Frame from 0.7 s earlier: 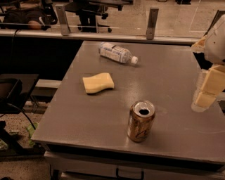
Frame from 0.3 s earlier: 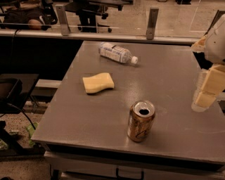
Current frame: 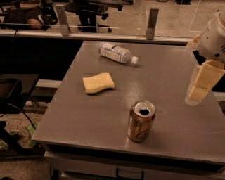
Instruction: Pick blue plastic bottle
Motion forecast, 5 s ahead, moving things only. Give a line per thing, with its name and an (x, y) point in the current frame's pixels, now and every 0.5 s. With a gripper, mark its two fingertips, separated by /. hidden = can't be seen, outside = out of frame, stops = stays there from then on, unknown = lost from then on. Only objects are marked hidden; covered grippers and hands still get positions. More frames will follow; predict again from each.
robot gripper: (191, 103)/(187, 47) (172, 87)/(177, 39) (156, 76)/(166, 36) (143, 69)/(155, 35) (133, 65)/(146, 36) (126, 63)/(139, 36) (121, 63)/(134, 39) (117, 63)/(130, 41) (114, 65)/(128, 43) (116, 64)/(128, 46) (120, 61)/(126, 49)

